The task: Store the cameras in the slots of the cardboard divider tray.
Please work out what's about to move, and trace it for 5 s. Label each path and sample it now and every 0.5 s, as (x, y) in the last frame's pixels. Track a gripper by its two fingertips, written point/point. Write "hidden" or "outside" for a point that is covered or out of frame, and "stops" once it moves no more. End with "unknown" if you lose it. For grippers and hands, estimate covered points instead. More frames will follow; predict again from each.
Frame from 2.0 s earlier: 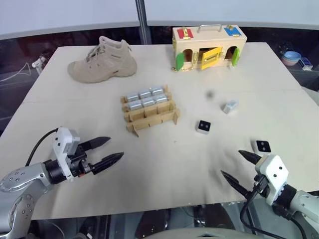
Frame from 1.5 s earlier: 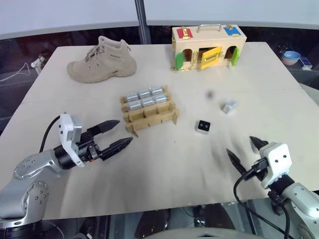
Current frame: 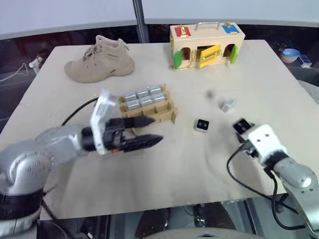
small silver camera with black face: (243, 127) (194, 115) (190, 111) (142, 101) (140, 109) (139, 112) (138, 113) (140, 110) (137, 113) (136, 117) (137, 117)
left gripper: (155, 120)/(163, 137) (188, 107)/(191, 109) (189, 108)/(192, 111) (141, 97)/(145, 103) (139, 104)/(143, 110) (138, 108)/(142, 114) (138, 109)/(142, 117) (139, 106)/(143, 112) (136, 109)/(140, 116) (136, 114)/(138, 122) (133, 119)/(136, 133)
right gripper: (236, 133)/(250, 124) (192, 123)/(196, 104) (183, 123)/(189, 98) (209, 128)/(221, 100) (214, 120)/(225, 91) (215, 117)/(224, 88) (214, 117)/(224, 88) (214, 117)/(223, 88) (212, 118)/(223, 90) (212, 116)/(225, 91) (216, 106)/(234, 96)

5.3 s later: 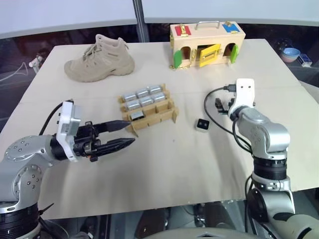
small silver camera with black face: (137, 117) (133, 117) (132, 118) (132, 118) (133, 118) (130, 119) stops
small silver camera with black face: (229, 106) (226, 104) (225, 102) (217, 97) (163, 99) (148, 106) (144, 105) (142, 103) (143, 105) (146, 111) (147, 113)
left gripper: (131, 123)/(135, 139) (130, 122)/(135, 139) (132, 124)/(136, 140) (125, 130)/(131, 145) (92, 138)/(102, 150) (82, 142)/(93, 153) (81, 146)/(92, 157) (81, 147)/(92, 159) (81, 148)/(92, 160) (81, 149)/(92, 161) (83, 150)/(94, 162)
right gripper: (217, 100)/(240, 100) (219, 99)/(237, 102) (219, 101)/(233, 102) (211, 101)/(222, 95) (159, 106)/(163, 95) (146, 112)/(150, 101) (141, 111)/(145, 100) (139, 109)/(144, 99) (140, 111)/(145, 100) (143, 116)/(148, 106) (145, 117)/(148, 107)

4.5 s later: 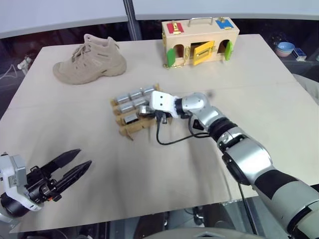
small silver camera with black face: (198, 125) (198, 125) (198, 125) (197, 125) (198, 125) (200, 125) (200, 125) (201, 124) (190, 121) (177, 117) (171, 118)
left gripper: (81, 149)/(92, 161) (83, 150)/(94, 162) (84, 150)/(95, 161) (94, 140)/(103, 153) (95, 144)/(104, 156) (107, 140)/(115, 153) (117, 134)/(124, 148) (121, 133)/(127, 148) (145, 125)/(151, 135) (170, 118)/(175, 121) (169, 117)/(173, 120)
right gripper: (143, 116)/(148, 106) (145, 117)/(148, 107) (147, 118)/(145, 97) (151, 119)/(149, 99) (145, 110)/(146, 90) (180, 128)/(188, 108) (194, 131)/(204, 113) (198, 130)/(206, 117) (189, 129)/(194, 115) (179, 126)/(183, 109) (181, 125)/(185, 111)

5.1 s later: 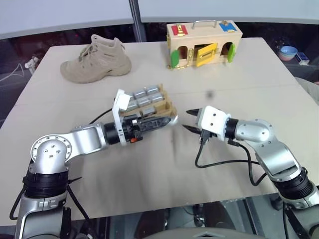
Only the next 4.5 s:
small silver camera with black face: (170, 118) (130, 168) (125, 173) (125, 173) (125, 173) (126, 171) (138, 113) (158, 98) (164, 101) (164, 105)
left gripper: (168, 118)/(171, 119) (152, 121)/(155, 123) (120, 147)/(124, 158) (120, 159)/(129, 175) (129, 158)/(134, 175) (128, 163)/(134, 174) (136, 107)/(142, 115) (157, 93)/(162, 100) (163, 95)/(168, 102) (164, 98)/(168, 107)
right gripper: (182, 125)/(186, 112) (180, 135)/(188, 116) (179, 152)/(187, 126) (189, 164)/(193, 131) (192, 170)/(195, 136) (192, 169)/(196, 135) (192, 165)/(196, 131) (204, 134)/(218, 111) (206, 120)/(224, 98) (204, 118)/(223, 94)

